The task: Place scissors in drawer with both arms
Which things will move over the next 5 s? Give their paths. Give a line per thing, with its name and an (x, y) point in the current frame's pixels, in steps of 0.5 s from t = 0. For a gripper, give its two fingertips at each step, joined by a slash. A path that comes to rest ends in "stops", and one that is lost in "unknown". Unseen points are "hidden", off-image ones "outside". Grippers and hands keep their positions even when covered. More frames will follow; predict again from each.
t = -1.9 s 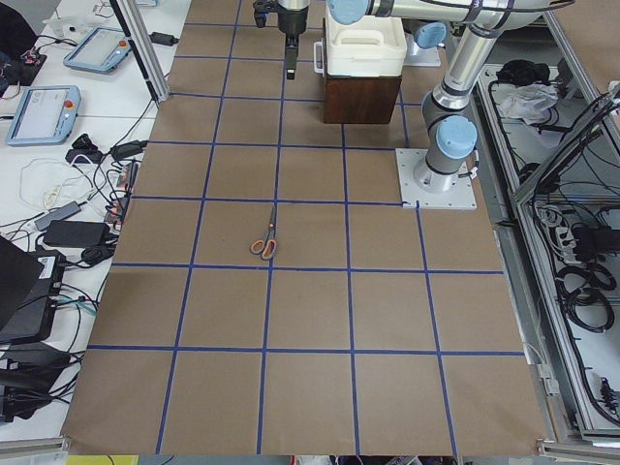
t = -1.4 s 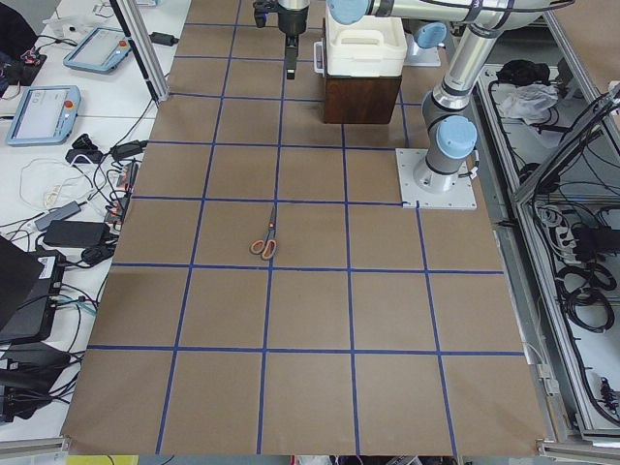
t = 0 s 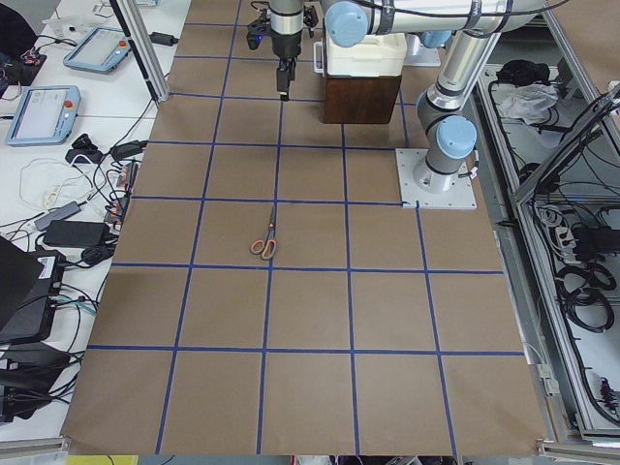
robot's left gripper: (285, 101)/(291, 82) (288, 137)/(300, 117) (290, 170)/(311, 152) (288, 199)/(314, 186) (272, 217)/(300, 215) (254, 220)/(281, 224) (254, 225)/(281, 230) (258, 231)/(284, 236) stops
robot's right gripper: (313, 38)/(292, 36) (310, 44)/(288, 45) (312, 49)/(290, 53) (315, 50)/(293, 55) (316, 53)/(294, 59) (320, 54)/(298, 60) (321, 55)/(300, 62) (320, 58)/(299, 64) (315, 60)/(294, 66) stops

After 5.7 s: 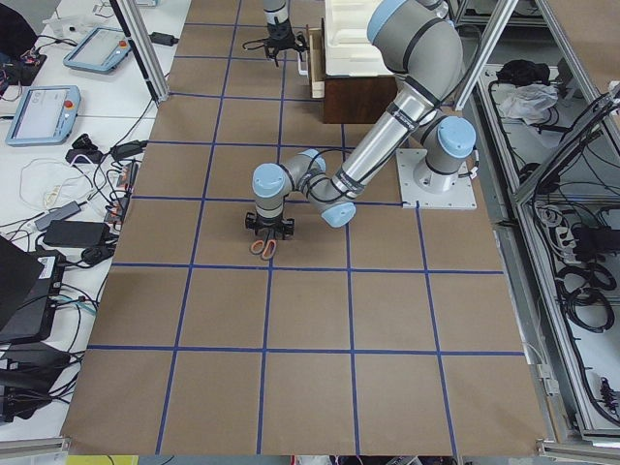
orange-handled scissors: (266, 237) (266, 238) (266, 238) (263, 224) (259, 196) (257, 165) (259, 131) (261, 100) (272, 92) (273, 89) (275, 87)
wooden drawer with white handle: (330, 63) (328, 63) (326, 63) (323, 63) (319, 63) (316, 63) (313, 64) (311, 64) (308, 64) stops
robot's left gripper: (258, 233)/(283, 236) (261, 234)/(281, 237) (264, 235)/(275, 236) (262, 227)/(272, 229) (258, 202)/(269, 204) (250, 151)/(261, 153) (249, 113)/(261, 113) (257, 97)/(268, 96) (266, 93)/(277, 92) (268, 90)/(279, 89) (269, 87)/(280, 86)
robot's right gripper: (302, 62)/(280, 67) (299, 62)/(277, 66) (297, 59)/(275, 64) (294, 61)/(272, 65) (291, 61)/(269, 65) (288, 61)/(266, 65) (285, 61)/(263, 64) (282, 60)/(260, 64) (280, 61)/(257, 64) (277, 61)/(255, 64) (274, 61)/(252, 64)

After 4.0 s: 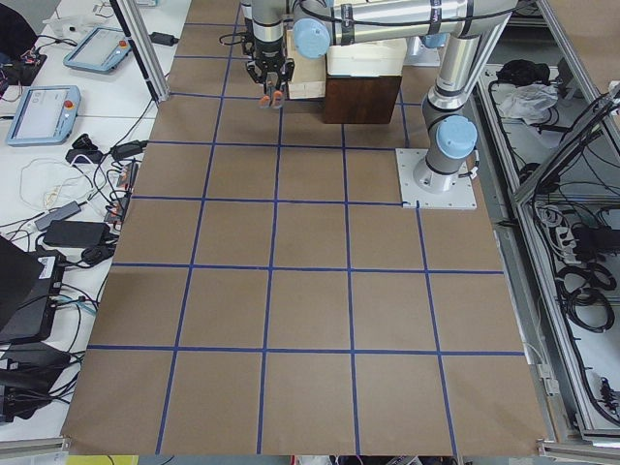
orange-handled scissors: (272, 92) (273, 89) (275, 87) (278, 79) (284, 67) (289, 54) (291, 51) (294, 51) (297, 53) (300, 55) (301, 58)
robot's left gripper: (267, 93)/(277, 92) (268, 90)/(279, 89) (269, 87)/(280, 86) (269, 85)/(280, 84) (275, 69)/(285, 69) (282, 56)/(293, 56) (289, 51)/(299, 50) (291, 50)/(300, 49) (295, 53)/(304, 51) (297, 58)/(306, 56) (299, 60)/(307, 59)
robot's right gripper: (280, 61)/(257, 64) (277, 61)/(255, 64) (274, 61)/(252, 64) (273, 61)/(251, 64) (269, 50)/(246, 51) (269, 9)/(246, 6) outside outside outside outside outside

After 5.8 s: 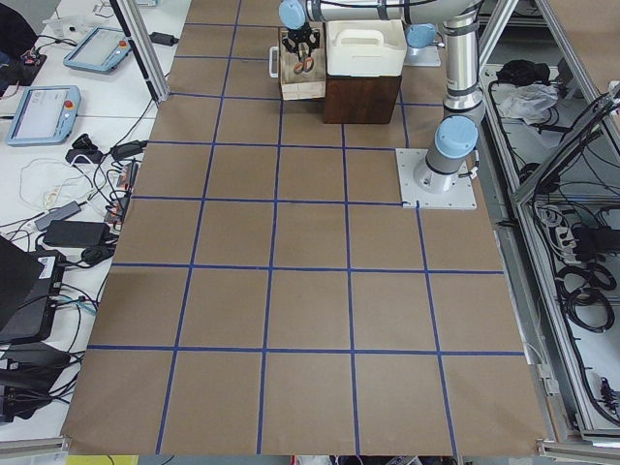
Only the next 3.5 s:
robot's left gripper: (301, 61)/(310, 59) (296, 60)/(314, 56) (294, 56)/(316, 52) (286, 40)/(310, 37) (268, 34)/(291, 32) (258, 54)/(277, 46) (268, 61)/(277, 47) (272, 68)/(276, 50)

